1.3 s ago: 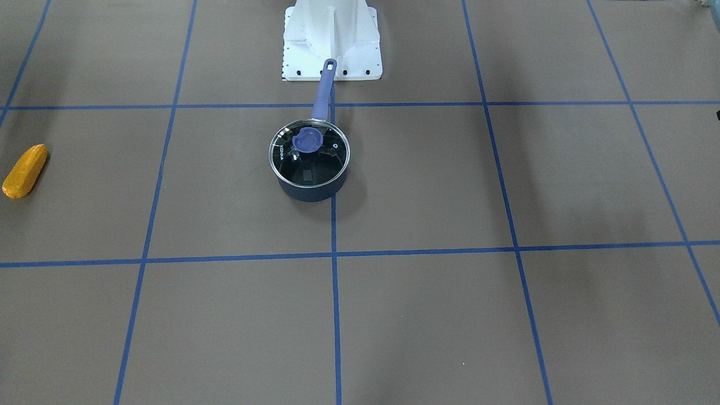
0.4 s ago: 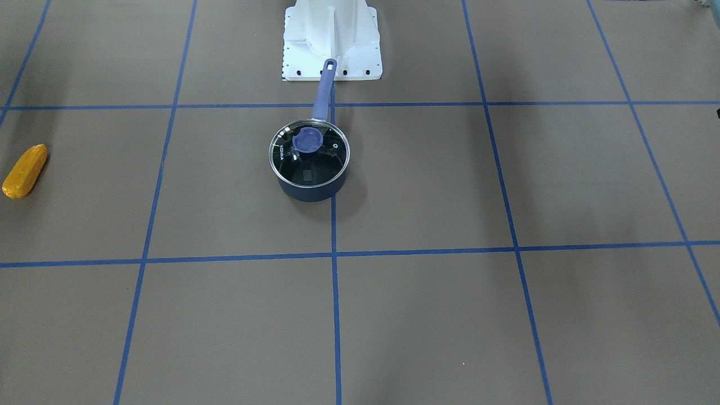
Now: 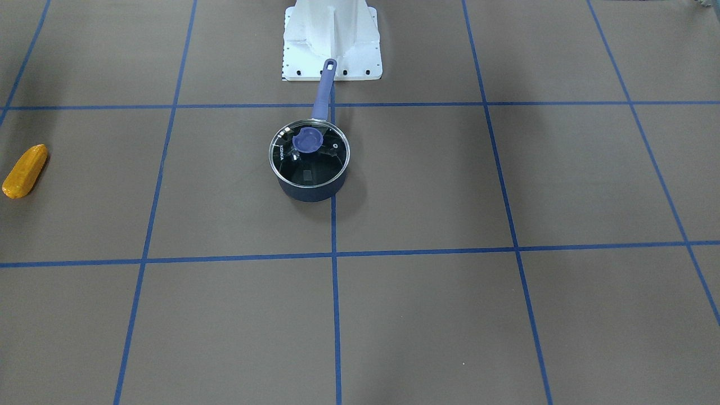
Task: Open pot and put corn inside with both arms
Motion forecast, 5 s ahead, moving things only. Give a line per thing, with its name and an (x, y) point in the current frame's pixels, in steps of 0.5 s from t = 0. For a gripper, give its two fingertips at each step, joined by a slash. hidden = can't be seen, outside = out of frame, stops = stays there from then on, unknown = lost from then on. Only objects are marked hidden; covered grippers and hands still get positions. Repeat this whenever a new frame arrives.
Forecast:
glass lid with blue knob: (309, 153) (309, 153) (309, 153) (309, 153) (309, 153) (309, 153) (309, 153) (308, 153) (315, 154) (359, 160) (403, 167)
robot's left gripper: outside outside/(687, 133) (614, 178)/(569, 157) (478, 176)/(433, 158) (378, 162)/(336, 145) (338, 156)/(298, 141) (330, 150)/(292, 136) (327, 150)/(293, 137) (318, 146)/(293, 136) (318, 140)/(293, 130) (378, 151)/(353, 138)

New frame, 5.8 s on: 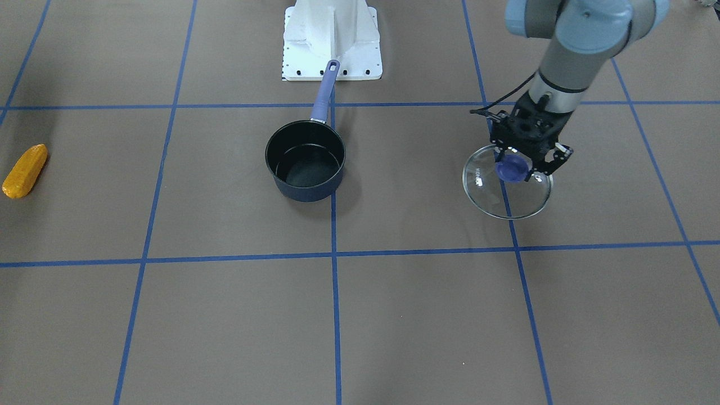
glass lid with blue knob: (507, 181) (537, 177) (566, 172) (586, 169) stops
robot's left gripper: (575, 174)/(551, 158) (609, 164)/(589, 148) (607, 167)/(589, 150) (619, 170)/(589, 146) (702, 167)/(660, 150) outside outside stops
robot's right gripper: outside outside outside outside outside outside outside (3, 177)/outside (29, 187)/outside (43, 186)/(7, 183) (40, 188)/(23, 187)

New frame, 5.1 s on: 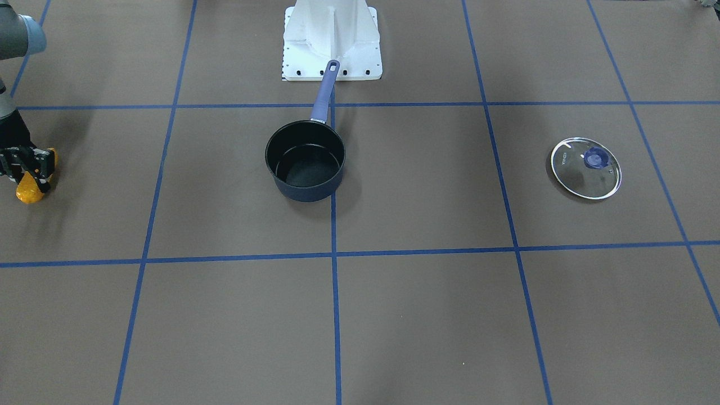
yellow corn cob: (36, 177) (127, 171) (217, 165) (287, 160) (306, 160) stops
robot's right gripper: (47, 191)/(30, 190) (122, 215)/(106, 218) (244, 198)/(230, 204) (305, 161)/(290, 167) (314, 156)/(289, 165) (308, 164)/(269, 171) (188, 209)/(137, 212) outside outside outside outside

